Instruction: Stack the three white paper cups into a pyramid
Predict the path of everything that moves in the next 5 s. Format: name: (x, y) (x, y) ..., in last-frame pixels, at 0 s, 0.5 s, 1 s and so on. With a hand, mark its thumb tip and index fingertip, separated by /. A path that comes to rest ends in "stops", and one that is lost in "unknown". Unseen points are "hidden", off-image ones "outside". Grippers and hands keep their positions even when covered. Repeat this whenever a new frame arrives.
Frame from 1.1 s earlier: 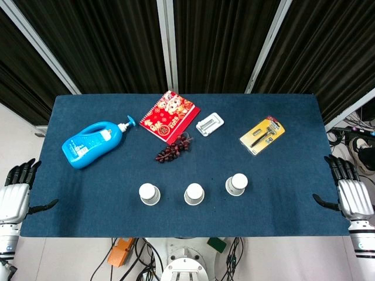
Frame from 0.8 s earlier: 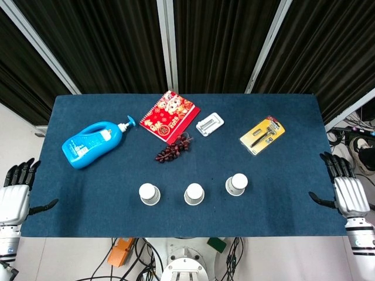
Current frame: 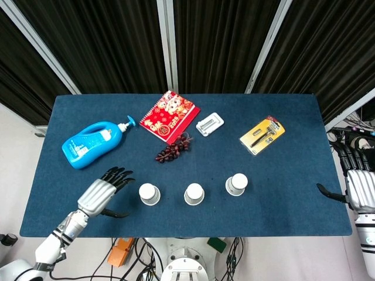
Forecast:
white paper cup: (149, 194) (149, 194) (151, 194) (160, 192) (175, 193) stops
white paper cup: (236, 184) (236, 184) (236, 184) (236, 184) (236, 184) (236, 184) (236, 184) (233, 183) (224, 179) (201, 179) (185, 186)
left robot hand: (129, 215)/(135, 180) (149, 208)/(152, 178) (152, 201)/(152, 179) (161, 199)/(160, 179) (177, 201)/(178, 178) (169, 200)/(175, 169) (139, 191)/(139, 158) (117, 189)/(113, 156) (109, 189)/(102, 157) (100, 190)/(92, 157) (98, 190)/(89, 158)
right robot hand: (317, 184)/(330, 142) (315, 183)/(329, 142) (315, 183)/(329, 142) (316, 184)/(331, 143) (315, 186)/(328, 147) (292, 190)/(296, 153) (251, 192)/(241, 162) (239, 189)/(231, 167) (230, 185)/(222, 166) (207, 186)/(197, 166) (190, 192)/(177, 173)

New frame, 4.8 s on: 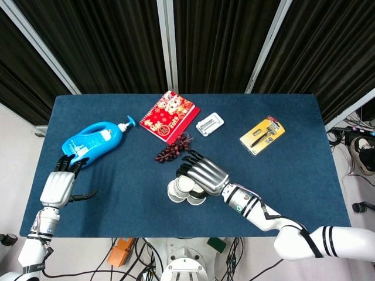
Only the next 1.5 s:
left robot hand: (98, 190)/(89, 158) (98, 190)/(88, 158) (97, 189)/(87, 157) (73, 181)/(60, 150)
right robot hand: (190, 192)/(177, 173) (190, 193)/(177, 174) (190, 192)/(172, 170) (253, 174)/(248, 136)

